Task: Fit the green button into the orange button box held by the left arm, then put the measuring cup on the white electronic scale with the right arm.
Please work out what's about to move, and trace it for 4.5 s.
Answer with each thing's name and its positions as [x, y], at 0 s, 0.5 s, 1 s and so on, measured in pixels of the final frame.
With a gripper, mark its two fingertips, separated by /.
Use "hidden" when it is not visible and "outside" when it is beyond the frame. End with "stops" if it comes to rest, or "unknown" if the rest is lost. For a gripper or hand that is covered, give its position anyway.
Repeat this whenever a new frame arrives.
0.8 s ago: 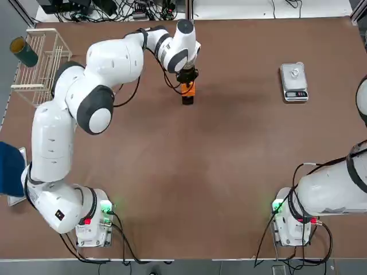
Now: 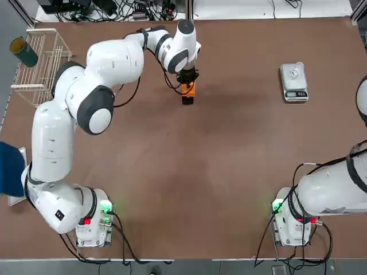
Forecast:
left gripper: [186, 87]/[190, 87] [186, 86]/[190, 86] [186, 86]/[190, 86] [186, 85]/[190, 85] [181, 72]/[186, 72] [144, 34]/[161, 33] outside outside outside outside

